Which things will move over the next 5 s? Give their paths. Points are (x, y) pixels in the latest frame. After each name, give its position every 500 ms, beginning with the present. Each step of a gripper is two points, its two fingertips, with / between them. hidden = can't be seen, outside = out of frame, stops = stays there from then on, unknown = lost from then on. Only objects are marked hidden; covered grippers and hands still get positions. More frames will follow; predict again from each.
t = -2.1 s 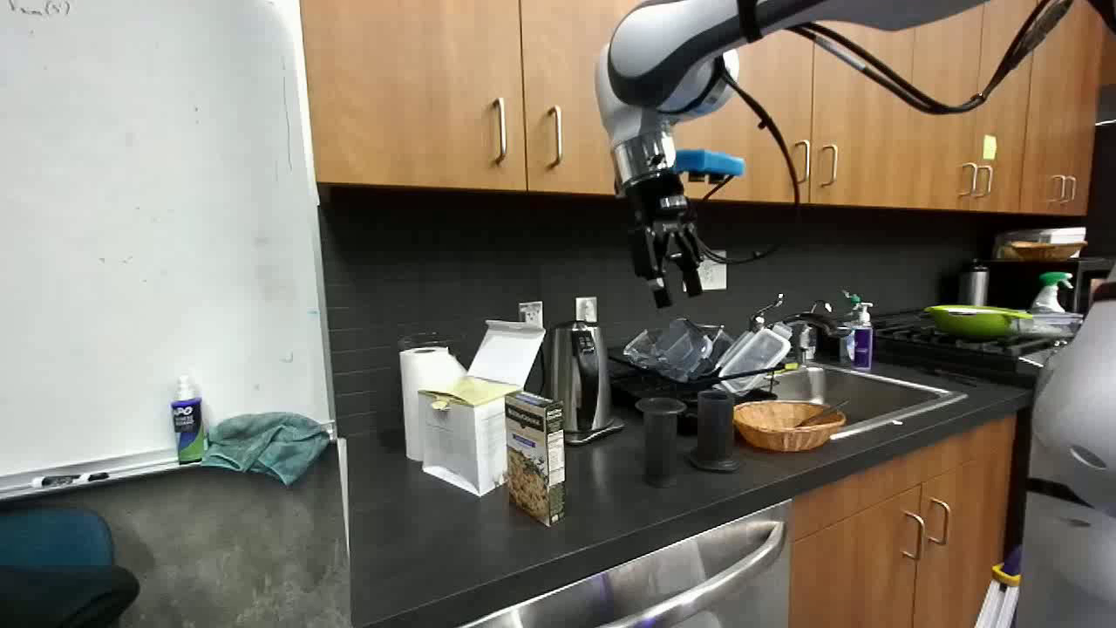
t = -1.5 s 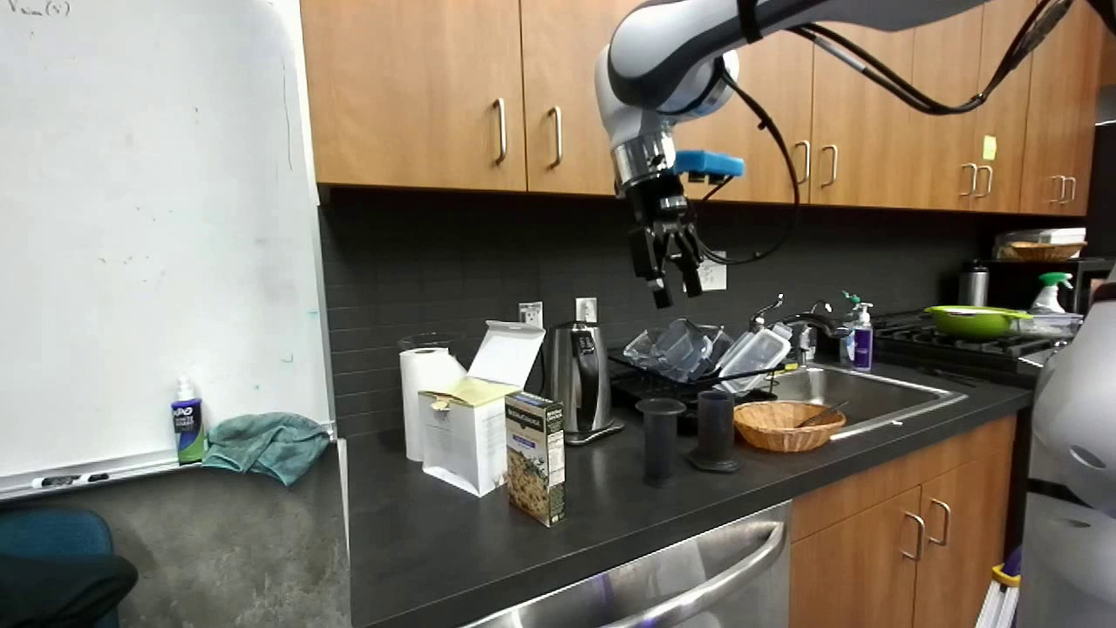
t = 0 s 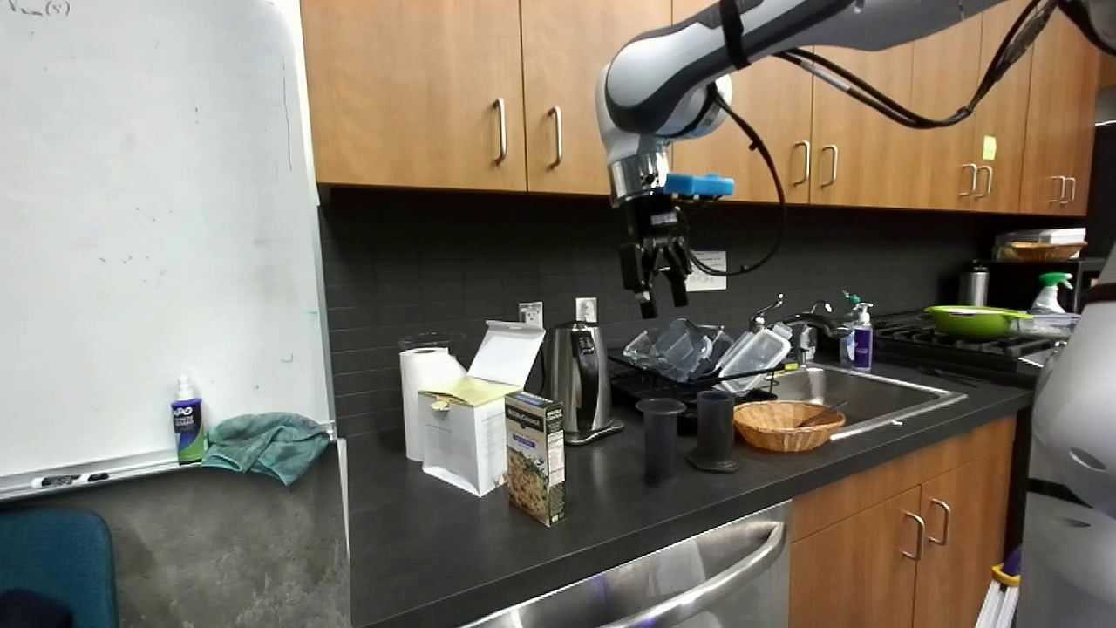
gripper: (680, 307)/(652, 318) (671, 315)/(643, 327) (660, 328)/(633, 341) (655, 346)/(630, 360) (657, 359)/(633, 374) (663, 373)/(639, 388) (656, 385)/(634, 400) (652, 394)/(631, 409) stops

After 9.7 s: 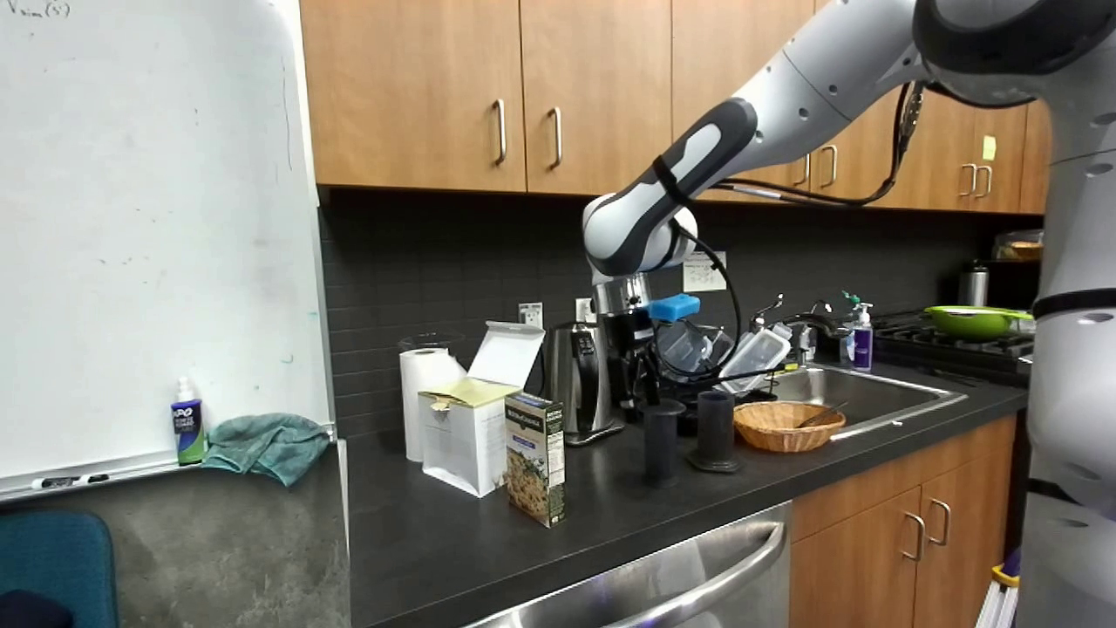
gripper: (653, 405)/(634, 421) (664, 410)/(646, 426) (665, 411)/(646, 427) (665, 412)/(647, 427) (661, 422)/(653, 429) (661, 422)/(656, 426) (659, 415)/(654, 419) (658, 403)/(653, 407) (660, 397)/(654, 402) (665, 390)/(649, 402) (670, 387)/(650, 402)

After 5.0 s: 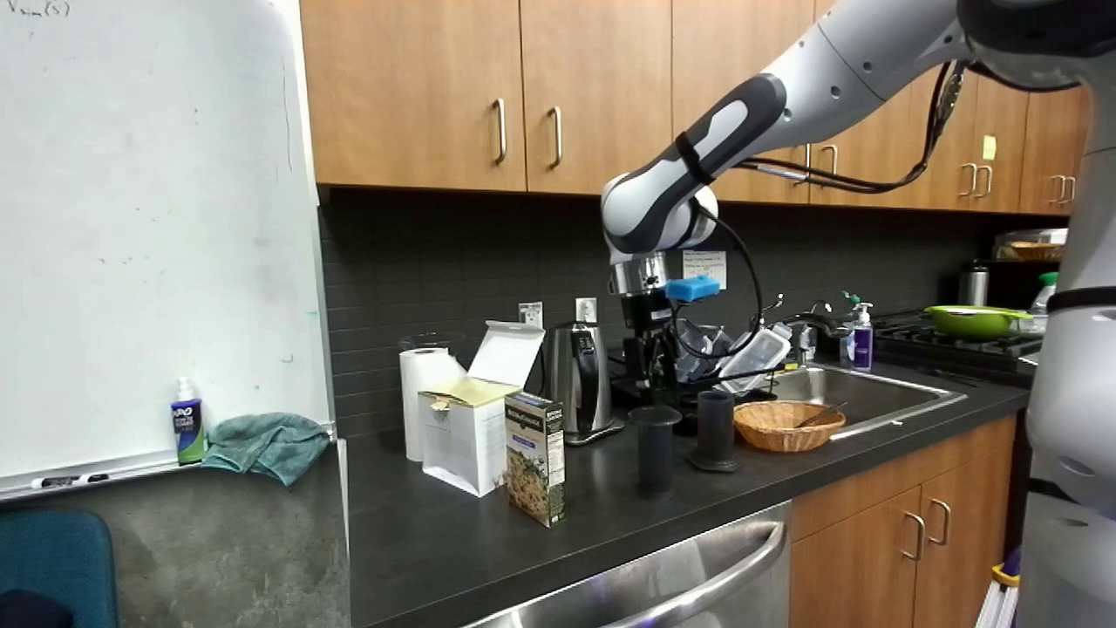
dark gray AeroPress plunger: (654, 450) (656, 452) (656, 451) (656, 450) (656, 450) (656, 450) (656, 450) (664, 450) (679, 452) (688, 452) (679, 436)
gripper: (670, 387)/(650, 402) (677, 392)/(656, 407) (683, 397)/(662, 412) (686, 395)/(667, 412) (673, 383)/(653, 398) (671, 385)/(651, 400) (675, 392)/(656, 407) (699, 421)/(680, 438) (711, 428)/(695, 445) (722, 437)/(714, 446) (696, 418)/(692, 422)

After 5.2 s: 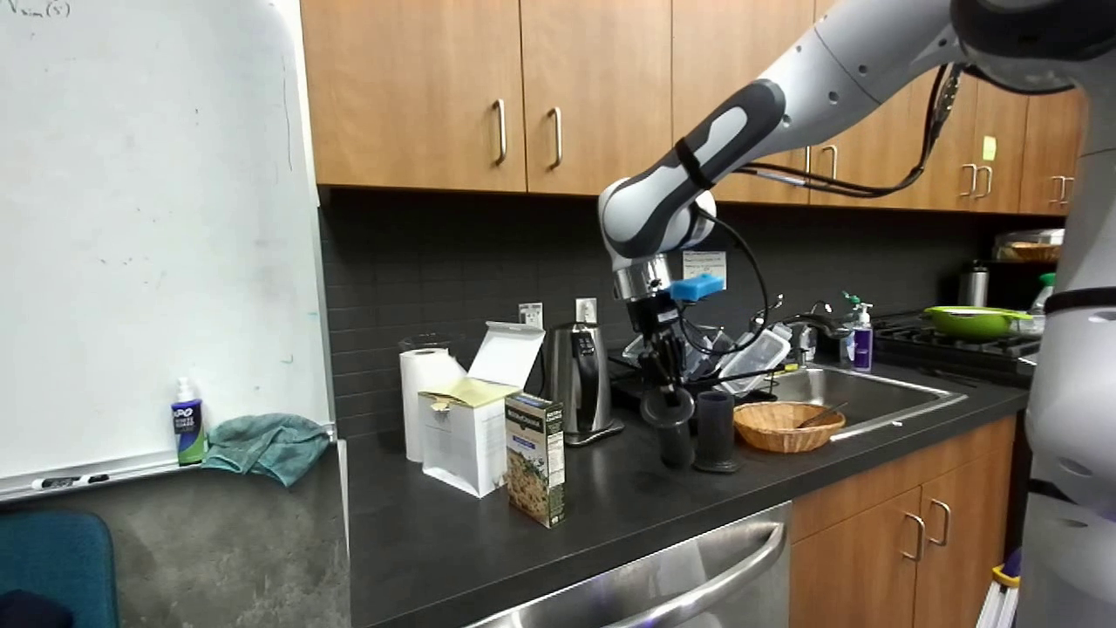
dark gray AeroPress plunger: (671, 426) (648, 406) (655, 402) (664, 399) (673, 396) (673, 383) (673, 370) (673, 357) (676, 355) (680, 349) (684, 345)
gripper: (680, 401)/(675, 405) (656, 382)/(651, 385) (657, 382)/(652, 385) (675, 384)/(669, 388) (681, 370)/(676, 373) (681, 357)/(675, 360) (681, 347)/(675, 350) (683, 334)/(677, 337) (686, 331)/(679, 333) (691, 325)/(684, 327) (694, 319)/(686, 320)

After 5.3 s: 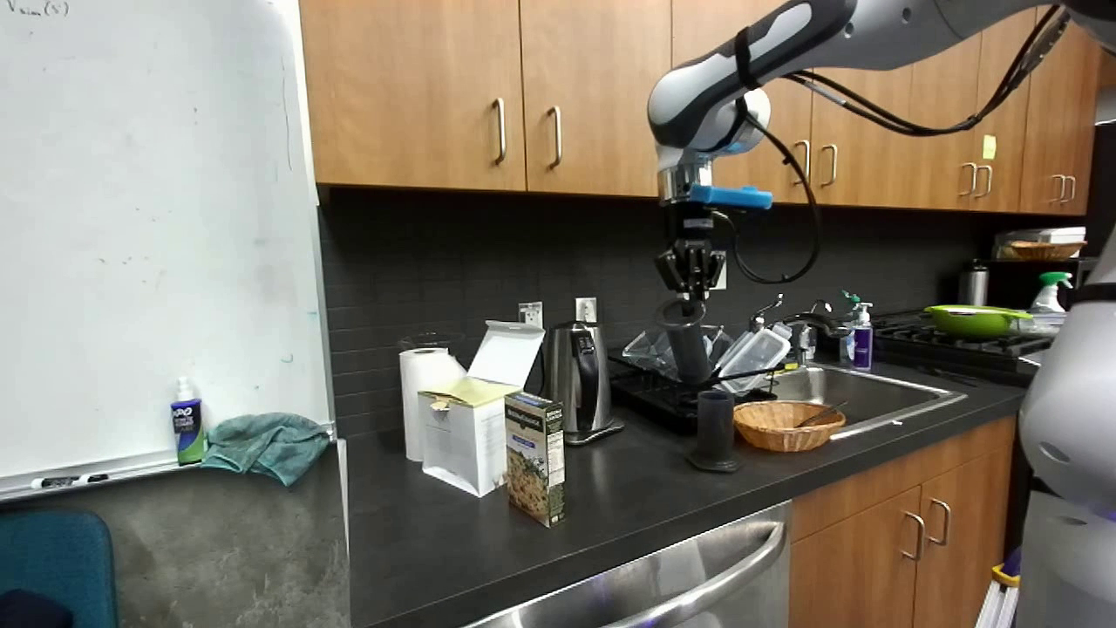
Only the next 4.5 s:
dark gray AeroPress plunger: (687, 342) (695, 340) (699, 342) (700, 341) (703, 340) (710, 338) stops
gripper: (698, 316)/(690, 316) (708, 315)/(699, 315) (713, 316)/(704, 316) (712, 316)/(703, 316) (718, 316)/(708, 315) (726, 315)/(716, 313) stops

